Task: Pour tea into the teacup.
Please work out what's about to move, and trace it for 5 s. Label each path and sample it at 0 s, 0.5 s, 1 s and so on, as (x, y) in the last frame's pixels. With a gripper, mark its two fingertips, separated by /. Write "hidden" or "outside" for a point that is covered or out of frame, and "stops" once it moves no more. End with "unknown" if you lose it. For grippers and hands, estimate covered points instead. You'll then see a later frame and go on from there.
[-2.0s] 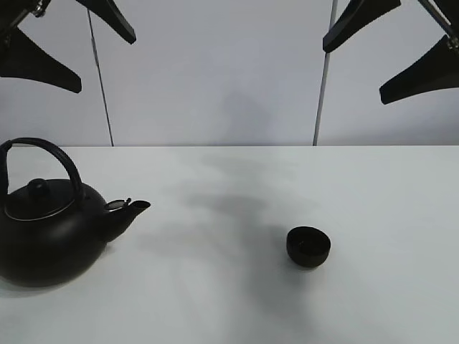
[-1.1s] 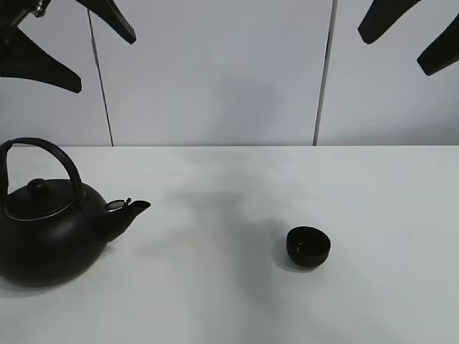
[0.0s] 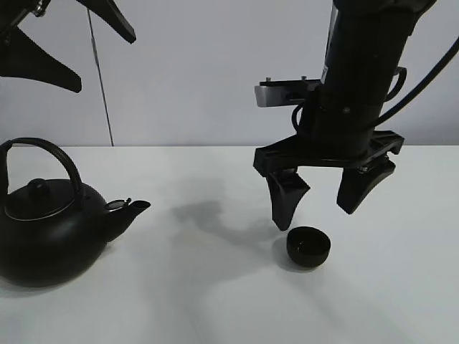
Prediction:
small black teacup: (308, 247) (308, 247) (301, 249) (267, 243) (233, 237) (213, 235) (210, 239) (207, 243) stops
right gripper: (283, 229)/(348, 213) (270, 256)/(338, 238) (274, 261)/(323, 251) (243, 255)/(289, 244) (211, 249)/(255, 237) (194, 243)/(238, 230) (195, 235)/(244, 224) (197, 225)/(251, 215) (241, 151)/(299, 150) (301, 164)/(364, 170) (324, 141)/(389, 156)

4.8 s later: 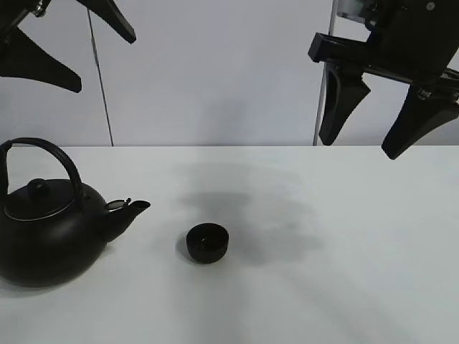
left gripper: (133, 42)/(80, 90) (133, 42)/(80, 90) (133, 42)/(80, 90) (133, 42)/(80, 90) (132, 43)/(78, 90) (112, 55)/(54, 87) outside outside outside (21, 152)/(2, 187) (27, 177)/(23, 201)
right gripper: (326, 144)/(392, 158) (317, 135)/(382, 152) (291, 119)/(353, 146) (287, 114)/(347, 142) (287, 114)/(347, 142) (286, 112)/(346, 139) (285, 110)/(344, 137) (285, 108)/(344, 135) (285, 108)/(344, 135) (285, 108)/(344, 135) (284, 105)/(341, 132)

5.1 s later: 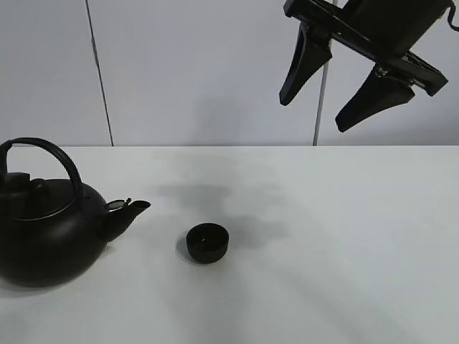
black teapot: (52, 226) (51, 224) (59, 212) (68, 158) (103, 166) (104, 176) (105, 186) (108, 199) (105, 200) stops
left gripper: (28, 181)/(27, 202) (16, 170)/(33, 194) (23, 153)/(34, 179) (29, 93)/(32, 118) (67, 103)/(76, 123) (70, 114)/(82, 136) (73, 127)/(87, 149) (76, 142)/(92, 163) (81, 141)/(94, 169) (83, 142)/(96, 171) (84, 143)/(97, 172)

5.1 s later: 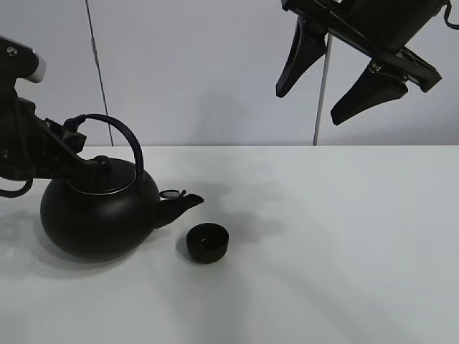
black teapot: (105, 203) (100, 208) (101, 205) (98, 208) (101, 201) (103, 197) (102, 183) (100, 183) (98, 186) (96, 190) (104, 186)
left gripper: (85, 143)/(98, 173) (85, 147)/(98, 182) (86, 143)/(98, 179) (87, 145)/(98, 182) (89, 139)/(100, 176) (91, 134)/(102, 171) (90, 120)/(101, 157) (90, 120)/(99, 159) (90, 123)/(97, 163) (90, 126)/(96, 167) (86, 124)/(100, 156)

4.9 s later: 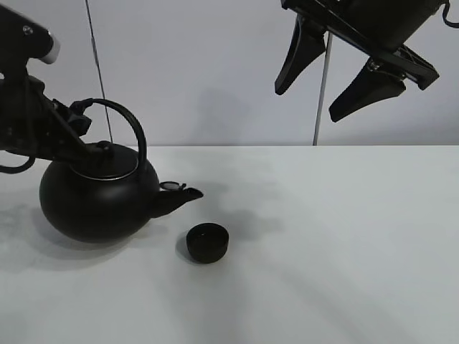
black teapot: (105, 187) (103, 182) (86, 196) (87, 205) (88, 214) (79, 231) (71, 243) (68, 247) stops
left gripper: (90, 125)/(103, 158) (69, 123)/(84, 146) (48, 139)/(64, 163) (50, 149)/(67, 175) (53, 158)/(70, 186) (43, 174)/(57, 207) (39, 185)/(42, 220) (34, 169)/(27, 202) (8, 113)/(4, 142) (90, 49)/(27, 70) (136, 67)/(68, 94)

